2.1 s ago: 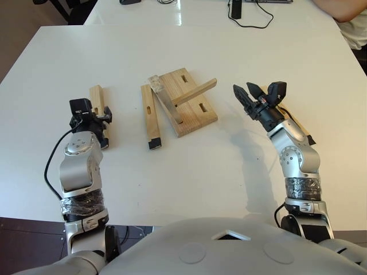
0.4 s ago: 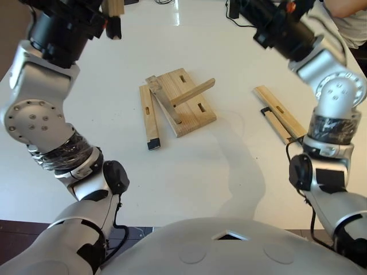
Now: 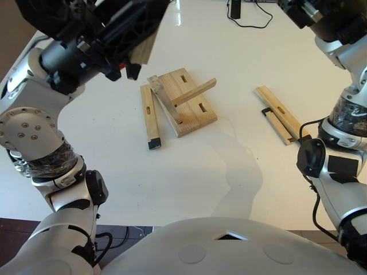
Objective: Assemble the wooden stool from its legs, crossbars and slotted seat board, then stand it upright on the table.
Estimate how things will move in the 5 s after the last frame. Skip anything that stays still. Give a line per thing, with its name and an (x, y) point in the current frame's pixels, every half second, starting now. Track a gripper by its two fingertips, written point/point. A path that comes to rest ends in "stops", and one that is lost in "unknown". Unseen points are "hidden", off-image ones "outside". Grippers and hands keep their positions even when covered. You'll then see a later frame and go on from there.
slotted wooden seat board: (186, 102) (186, 102) (186, 102) (186, 102) (186, 102) (180, 106) (172, 111) stops
wooden stool leg: (166, 100) (166, 100) (166, 100) (166, 99) (166, 99) (150, 103) (131, 108) (127, 109) stops
wooden crossbar: (194, 92) (194, 92) (194, 92) (195, 92) (195, 92) (183, 99) (168, 108) (164, 110) stops
wooden stool leg: (151, 14) (185, 36) (198, 39) (221, 48) (243, 56) (240, 73) (231, 92) (227, 99) (222, 99) (216, 99) (214, 98)
wooden stool leg: (151, 117) (151, 117) (151, 117) (151, 117) (151, 117) (147, 117) (143, 118) stops
left gripper: (150, 0)/(171, 0) (177, 23)/(196, 49) (184, 34)/(202, 61) (146, 44)/(164, 59) (108, 53)/(126, 57) (94, 69)/(110, 70) (86, 87)/(100, 86) (88, 92)/(101, 90) (92, 92)/(106, 92) (93, 89)/(108, 87) (84, 68)/(101, 63)
right gripper: outside outside outside outside (247, 40)/(259, 37) (240, 59)/(248, 52) (231, 83)/(235, 71) (224, 95)/(226, 80) (218, 98)/(218, 82) (212, 97)/(212, 82) (209, 98)/(208, 82)

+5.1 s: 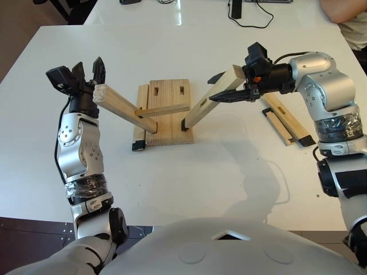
slotted wooden seat board: (170, 112) (167, 106) (167, 99) (167, 91) (170, 89) (169, 89) (168, 89) (169, 89) (172, 92) (175, 94) (178, 97)
wooden stool leg: (125, 108) (123, 100) (123, 89) (124, 78) (131, 76) (129, 75) (128, 74) (130, 75) (133, 77) (136, 78) (139, 80)
wooden crossbar: (163, 111) (161, 103) (161, 93) (162, 84) (164, 80) (163, 78) (161, 77) (163, 79) (165, 82) (168, 85) (170, 88)
wooden stool leg: (213, 98) (207, 91) (201, 82) (197, 73) (198, 71) (195, 71) (193, 71) (195, 70) (197, 73) (198, 77) (199, 81)
left gripper: (81, 62)/(99, 57) (93, 46)/(116, 44) (136, 43)/(162, 48) (168, 50)/(194, 63) outside (77, 37)/(102, 35) (76, 53)/(98, 50) (78, 61)/(97, 56) (98, 73)/(116, 69) (121, 86)/(139, 84) (144, 99)/(163, 99)
right gripper: (209, 98)/(207, 82) (202, 92)/(200, 76) (196, 82)/(194, 68) (190, 73)/(189, 59) (190, 72)/(190, 58) (187, 72)/(187, 58) (185, 72)/(184, 58) (187, 70)/(187, 57) (188, 74)/(189, 61) (189, 79)/(189, 66) (190, 84)/(190, 70)

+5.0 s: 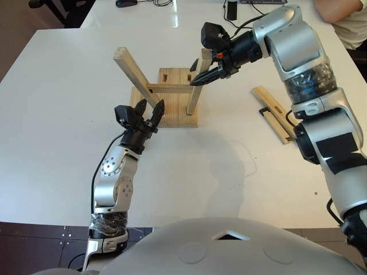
slotted wooden seat board: (178, 97) (182, 100) (185, 103) (186, 103) (191, 103) (194, 103) (197, 100) (197, 100) (197, 100) (197, 99) (193, 106)
wooden stool leg: (139, 80) (144, 83) (147, 86) (150, 87) (160, 89) (166, 90) (169, 85) (169, 85) (168, 85) (167, 85) (155, 84)
wooden crossbar: (170, 88) (175, 92) (179, 96) (182, 96) (191, 97) (196, 96) (198, 92) (198, 92) (198, 93) (197, 93) (181, 96)
wooden stool leg: (199, 81) (205, 86) (210, 91) (212, 91) (222, 90) (228, 88) (231, 84) (231, 84) (230, 85) (229, 85) (208, 98)
left gripper: (144, 99)/(163, 99) (162, 95)/(180, 99) (179, 91)/(196, 100) outside (140, 81)/(147, 82) (123, 80)/(127, 79) (157, 84)/(161, 82) outside (166, 3)/(173, 3) (152, 39)/(156, 39) (140, 107)/(143, 108)
right gripper: (190, 84)/(190, 70) outside outside (233, 15)/(253, 13) (245, 66)/(251, 65) (267, 61)/(272, 61) (237, 78)/(242, 76) (221, 0)/(228, 0) (227, 4)/(233, 4) (224, 40)/(227, 38) (210, 99)/(211, 96)

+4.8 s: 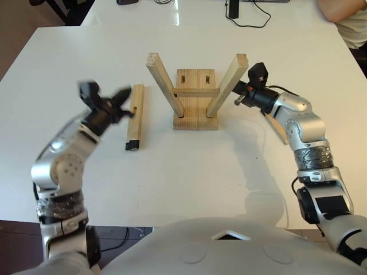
slotted wooden seat board: (196, 99) (190, 116) (193, 118) (197, 121) (201, 125) (205, 129) (203, 128) (197, 124) (197, 124) (205, 122) (205, 122)
wooden stool leg: (165, 85) (140, 82) (148, 76) (161, 71) (185, 70) (208, 68) (226, 67) (232, 68) (232, 68) (234, 62) (234, 62)
wooden crossbar: (196, 92) (159, 102) (159, 96) (164, 91) (176, 88) (188, 84) (198, 78) (204, 73) (204, 73) (206, 71) (206, 71)
wooden stool leg: (228, 85) (178, 117) (168, 117) (162, 112) (164, 100) (166, 88) (171, 73) (177, 62) stops
wooden stool leg: (136, 117) (136, 117) (137, 116) (137, 114) (137, 112) (137, 110) stops
left gripper: (128, 87)/(131, 88) (158, 136)/(161, 138) (157, 137)/(159, 139) (159, 137)/(162, 139) (166, 134)/(169, 136) (173, 131)/(176, 132) (177, 119)/(179, 121) (169, 110)/(171, 111) (155, 133)/(158, 134) (178, 140)/(181, 142) (173, 135)/(176, 136)
right gripper: (226, 84)/(228, 81) (186, 120)/(187, 117) (215, 118)/(216, 116) (233, 119)/(234, 117) (233, 125)/(234, 123) (232, 131)/(233, 129) (230, 129)/(231, 127) (248, 103)/(249, 100) (271, 113)/(282, 107) (282, 142)/(293, 135) (279, 140)/(290, 133)

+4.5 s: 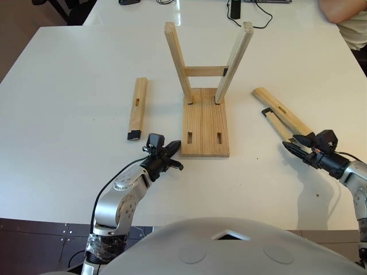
wooden crossbar: (278, 126) (277, 126) (276, 126) (275, 119) (270, 83) (256, 53) (224, 44) (213, 77) (213, 87) (157, 92) (101, 96)
left gripper: (178, 140)/(181, 142) (173, 135)/(176, 136) (168, 129)/(171, 130) (163, 118)/(167, 119) (161, 87)/(168, 88) (164, 45)/(174, 46) (183, 0)/(194, 2) (205, 18)/(210, 21) (207, 32)/(212, 34) (151, 53)/(159, 56) (96, 74)/(106, 78)
right gripper: (282, 142)/(293, 135) (279, 140)/(290, 133) (276, 139)/(286, 131) (272, 131)/(283, 123) (270, 97)/(279, 92) (257, 69)/(265, 66) (230, 62)/(236, 61) (220, 93)/(227, 89) (223, 103)/(227, 98) (228, 91)/(234, 88) (233, 80)/(240, 78)

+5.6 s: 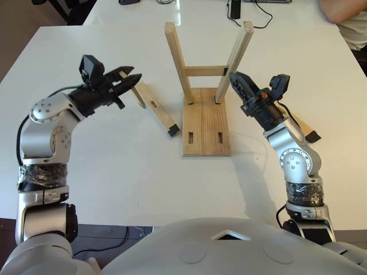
wooden stool leg: (157, 108) (157, 108) (159, 108) (160, 113) (161, 118) (161, 121) (160, 120) (158, 115) stops
wooden crossbar: (133, 89) (140, 88) (144, 93) (147, 96) (150, 100) (153, 102) (152, 100) (148, 97) stops
left gripper: (134, 67)/(142, 74) (140, 65)/(146, 72) (146, 73)/(152, 81) (151, 79)/(156, 87) (155, 84)/(160, 92) (161, 86)/(165, 95) (161, 91)/(165, 101) (140, 84)/(147, 98) (100, 44)/(118, 45) (110, 40)/(129, 35) (115, 52)/(133, 48)
right gripper: (230, 73)/(237, 72) (237, 73)/(244, 73) (237, 68)/(245, 67) (234, 80)/(241, 79) (230, 91)/(237, 91) (229, 99)/(235, 100) (232, 101)/(238, 101) (236, 107)/(243, 108) (239, 108)/(246, 109) (240, 103)/(247, 104) (239, 104)/(247, 104)

